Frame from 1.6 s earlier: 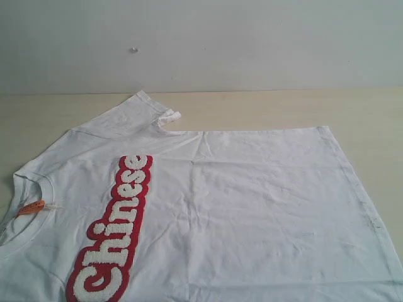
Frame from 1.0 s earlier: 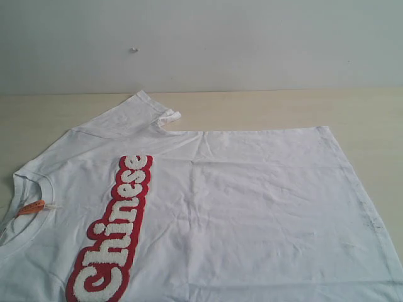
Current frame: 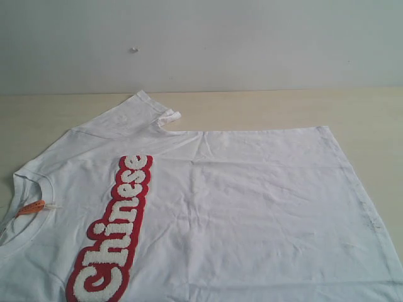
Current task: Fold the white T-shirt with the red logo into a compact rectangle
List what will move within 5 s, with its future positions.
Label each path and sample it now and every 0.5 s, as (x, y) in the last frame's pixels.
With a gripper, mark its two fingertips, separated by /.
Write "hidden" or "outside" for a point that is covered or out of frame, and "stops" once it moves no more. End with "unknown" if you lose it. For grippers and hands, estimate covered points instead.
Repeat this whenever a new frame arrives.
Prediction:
robot's left gripper: outside outside outside outside (10, 162)/(10, 162) (26, 195)/(10, 229) (15, 221)/outside (45, 189)/(18, 242) (59, 177)/(58, 185) (65, 151)/(58, 208) (64, 156)/(46, 211)
robot's right gripper: outside outside outside outside outside (352, 183)/(352, 181) (352, 220)/(344, 146) (347, 230)/(327, 160) (330, 231)/(312, 172) (328, 227)/(311, 170) (338, 219)/(322, 166)

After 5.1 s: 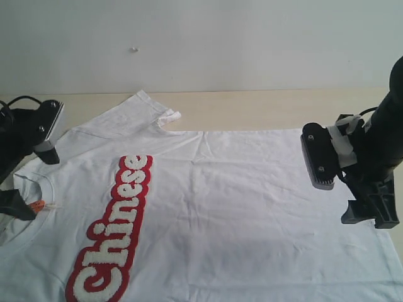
white T-shirt with red logo: (194, 215) (194, 215) (194, 215) (194, 215) (194, 215) (192, 217) (186, 216) (170, 198) (162, 167) (180, 183) (196, 204)
robot's left gripper: (58, 164)/(35, 218) (53, 185)/(24, 235) (54, 184)/(25, 235) (57, 198)/(30, 247) (59, 198)/(34, 246) (58, 200)/(37, 246) (51, 218)/(50, 221) outside outside outside outside
robot's right gripper: (345, 221)/(330, 170) (332, 213)/(328, 179) (367, 248)/(348, 189) (365, 252)/(342, 195) (359, 256)/(338, 204) (345, 237)/(345, 235) (345, 235)/(345, 233) (367, 137)/(366, 135) (402, 106)/(402, 104) outside outside

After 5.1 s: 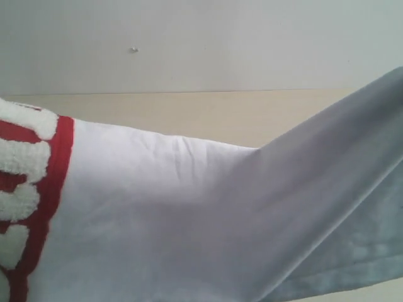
white T-shirt with red logo: (198, 213) (205, 239) (194, 237) (180, 234) (169, 232) (169, 232) (169, 232) (169, 232) (168, 229) (164, 215) (164, 215)
robot's left gripper: outside outside outside (25, 167)/(26, 170) (30, 132)/(56, 169) outside/(19, 110) (18, 128)/(20, 129) (54, 164)/(55, 164) (59, 173)/(71, 176) (42, 161)/(63, 166) outside/(14, 134)
robot's right gripper: outside outside (378, 173)/(378, 170) (332, 170)/(333, 168) (314, 178)/(327, 151) (319, 154)/(343, 126) (316, 158)/(316, 158) (299, 192)/(299, 192) (318, 201)/(318, 200) (333, 182)/(333, 181) (348, 158)/(348, 158)

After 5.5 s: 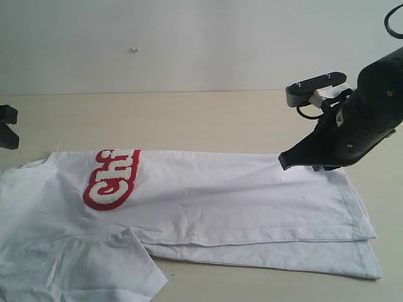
white T-shirt with red logo: (164, 215) (164, 215) (164, 215) (165, 215) (171, 216) (176, 216) (191, 213) (195, 210) stops
robot's left gripper: outside/(20, 143) outside/(15, 234) outside/(17, 286) outside/(25, 286) outside/(56, 278) outside (100, 230)/(101, 228) (89, 185)/(89, 182) (82, 192)/(83, 160) (90, 225)/(91, 224) (129, 213)/(130, 213)
robot's right gripper: (316, 163)/(316, 163) (327, 202)/(328, 202) (329, 215)/(330, 215) (325, 215)/(325, 215) (325, 214)/(325, 214) stops

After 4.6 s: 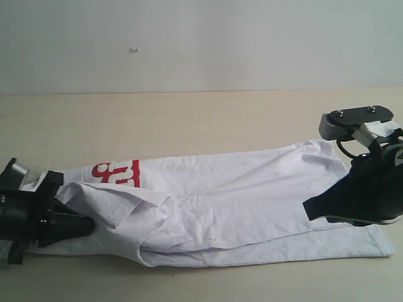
robot's left gripper: (97, 227)/(97, 227) (132, 204)/(132, 204) (116, 170)/(117, 169) (76, 170)/(77, 170) (50, 217)/(50, 217) (33, 211)/(33, 212) (83, 206)/(84, 206) (133, 235)/(133, 235) (105, 201)/(119, 201) outside/(36, 153) outside

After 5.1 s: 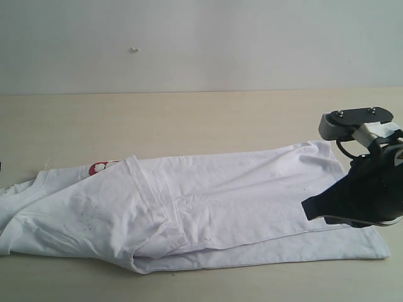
white T-shirt with red logo: (191, 210) (191, 210) (191, 210) (160, 212) (150, 211) (166, 206) (192, 203) (217, 210) (216, 215) stops
robot's left gripper: outside/(2, 169) outside/(11, 192) (13, 224)/(40, 213) (0, 220)/(4, 219) outside (55, 118)/(57, 114) (178, 122)/(182, 120) (254, 170)/(290, 153) (215, 177)/(265, 172) (183, 216)/(227, 234) (185, 234)/(227, 255)
robot's right gripper: (323, 214)/(323, 214) (322, 214)/(323, 214) (322, 214)/(322, 214) (322, 214)/(322, 214) (321, 214)/(321, 214) (319, 207)/(319, 207) (323, 189)/(323, 189) (328, 180)/(329, 180) (329, 182)/(329, 182) (297, 202)/(308, 202) (267, 203)/(290, 206)

